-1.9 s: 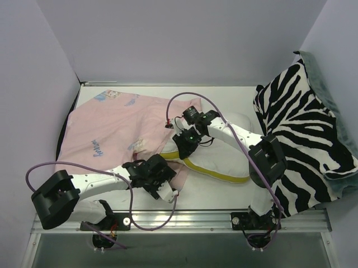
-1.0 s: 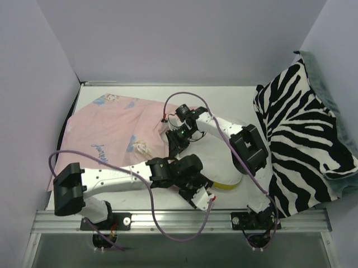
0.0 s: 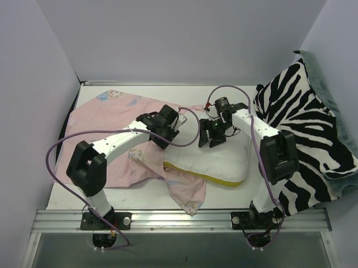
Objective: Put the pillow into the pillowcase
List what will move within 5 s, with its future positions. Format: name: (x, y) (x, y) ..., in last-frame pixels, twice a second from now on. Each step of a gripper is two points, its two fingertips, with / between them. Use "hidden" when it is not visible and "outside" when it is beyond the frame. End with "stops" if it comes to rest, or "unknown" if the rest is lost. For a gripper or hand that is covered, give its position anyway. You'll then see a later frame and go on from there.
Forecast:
white pillow with yellow edge: (206, 149) (210, 152) (219, 153) (219, 154) (216, 155) (214, 157) (212, 158) (211, 157) (209, 156) (209, 156) (206, 150)
pink and purple printed pillowcase: (128, 142) (133, 151) (139, 165) (140, 166) (135, 167) (132, 168) (131, 168) (132, 162) (133, 157) (133, 157) (143, 135)
robot's left gripper: (159, 142)/(165, 147) (195, 154)/(195, 154) (170, 141)/(178, 150) (175, 119)/(187, 126) (185, 119)/(189, 121) (175, 123)/(183, 128) (190, 121)/(190, 121) (213, 127)/(213, 127) (174, 107)/(184, 113) (142, 152)/(153, 156) (153, 123)/(164, 128)
robot's right gripper: (200, 147)/(210, 147) (201, 151)/(203, 151) (201, 142)/(214, 143) (226, 127)/(242, 129) (228, 136)/(230, 136) (228, 138)/(230, 138) (225, 139)/(226, 140) (221, 136)/(223, 136) (217, 131)/(232, 131) (205, 166)/(218, 159) (199, 159)/(212, 152)

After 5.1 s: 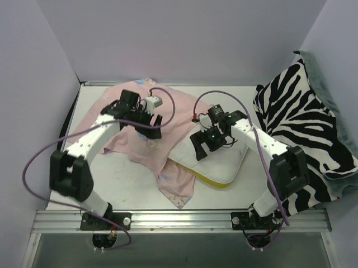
white pillow with yellow edge: (206, 149) (209, 152) (203, 147) (198, 143) (195, 143) (192, 152) (188, 169) (185, 171) (180, 170) (178, 173) (178, 173)
pink and purple printed pillowcase: (145, 130) (142, 127) (134, 129) (129, 129) (133, 129) (128, 140) (120, 159) (116, 160) (111, 160) stops
robot's left gripper: (151, 130)/(162, 137) (154, 163)/(162, 179) (182, 169)/(182, 169) (176, 177)/(176, 181) (165, 134)/(173, 149) (161, 140)/(167, 148) (167, 133)/(176, 144) (171, 128)/(182, 135) (192, 132)/(192, 132) (176, 117)/(187, 123) (176, 134)/(177, 135)
robot's right gripper: (197, 160)/(211, 151) (190, 168)/(200, 160) (186, 157)/(187, 157) (174, 146)/(176, 147) (195, 121)/(208, 125) (209, 136)/(219, 138) (205, 151)/(211, 153) (205, 147)/(220, 153) (203, 150)/(204, 150) stops

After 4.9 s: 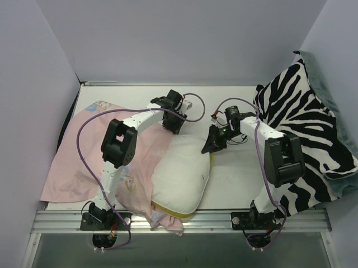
white pillow with yellow edge: (178, 174) (176, 167) (178, 161) (183, 156) (183, 153) (174, 146) (175, 145) (174, 146) (165, 145) (157, 151) (155, 155)
pink and purple printed pillowcase: (110, 160) (119, 145) (125, 136) (127, 135) (129, 135) (136, 133) (132, 135) (130, 136) (126, 150) (119, 162) (116, 164)
robot's left gripper: (172, 131)/(178, 135) (202, 132)/(202, 132) (183, 114)/(194, 119) (173, 124)/(182, 136) (179, 131)/(179, 131) (210, 128)/(210, 128) (171, 135)/(179, 143) (162, 151)/(168, 159) (196, 153)/(196, 153) (168, 144)/(174, 153) (147, 100)/(160, 107)
robot's right gripper: (202, 152)/(203, 153) (199, 154)/(200, 154) (211, 137)/(219, 141) (208, 152)/(220, 162) (208, 154)/(210, 155) (197, 128)/(197, 130) (199, 134)/(207, 144) (191, 157)/(197, 163) (178, 142)/(179, 144) (177, 157)/(178, 159) (192, 136)/(201, 140)

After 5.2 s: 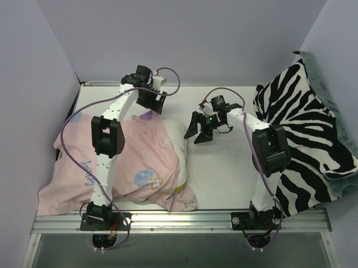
white pillow with yellow edge: (155, 155) (156, 148) (166, 117) (179, 102) (179, 133) hidden hidden hidden hidden hidden hidden
pink and purple printed pillowcase: (116, 164) (120, 156) (139, 119) (157, 96) (151, 124) (150, 124) (149, 123) (144, 125) (138, 129) stops
robot's left gripper: (148, 108)/(161, 113) (169, 110)/(169, 110) (188, 55)/(188, 55) (160, 144)/(160, 144) (159, 148)/(167, 166) (190, 133)/(200, 146) (200, 140)/(200, 140) (216, 143)/(216, 143) (181, 149)/(182, 155) (189, 122)/(196, 136) (190, 127)/(199, 137)
robot's right gripper: (185, 138)/(194, 143) (178, 143)/(181, 146) (180, 101)/(182, 101) (196, 125)/(201, 115) (214, 152)/(226, 141) (216, 140)/(224, 147) (205, 140)/(208, 143) (184, 131)/(185, 134) (200, 139)/(204, 144) (204, 138)/(207, 141) (193, 125)/(194, 128)

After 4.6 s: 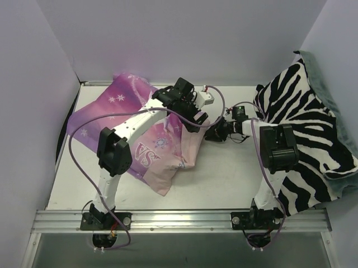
pink and purple printed pillowcase: (138, 130) (138, 131) (139, 133) (145, 134) (150, 136) (163, 143) (171, 147) (168, 143) (168, 143) (168, 140) (165, 125)
robot's left gripper: (190, 119)/(198, 132) (193, 129)/(195, 131) (198, 121)/(198, 121) (218, 122)/(218, 122) (176, 98)/(184, 103) (159, 148)/(164, 154) (152, 114)/(164, 117) (95, 133)/(109, 137) (93, 164)/(106, 170) (100, 166)/(100, 166) (88, 118)/(88, 118)
robot's right gripper: (203, 135)/(205, 138) (192, 122)/(193, 126) (201, 132)/(203, 134) (189, 117)/(190, 120) (213, 130)/(219, 136) (216, 138)/(225, 145) (213, 116)/(225, 119) (222, 153)/(239, 144) (220, 185)/(232, 171) (226, 180)/(227, 179) (240, 121)/(242, 120)

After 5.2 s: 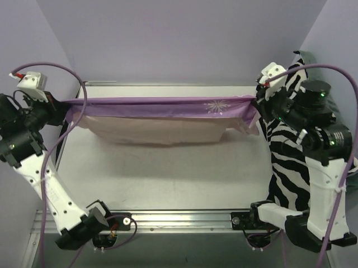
pink and purple printed pillowcase: (163, 119) (159, 154) (168, 138) (166, 138) (162, 140) (163, 139) (159, 148) (156, 152) (154, 152) (150, 155) (149, 155)
robot's left gripper: (69, 104)/(69, 104) (86, 91)/(86, 91) (90, 93)/(106, 96) (133, 145)/(140, 149) (123, 140)/(132, 146) (122, 140)/(131, 146) (129, 140)/(138, 146) (160, 117)/(169, 127) (196, 129)/(203, 137) (192, 139)/(195, 143) (191, 139)/(194, 144)
robot's right gripper: (254, 100)/(255, 99) (233, 105)/(235, 105) (235, 123)/(248, 121) (219, 139)/(222, 139) (199, 131)/(204, 132) (212, 130)/(213, 130) (181, 128)/(182, 128) (214, 147)/(215, 147) (219, 146)/(220, 146) (216, 135)/(223, 139) (206, 143)/(212, 144)

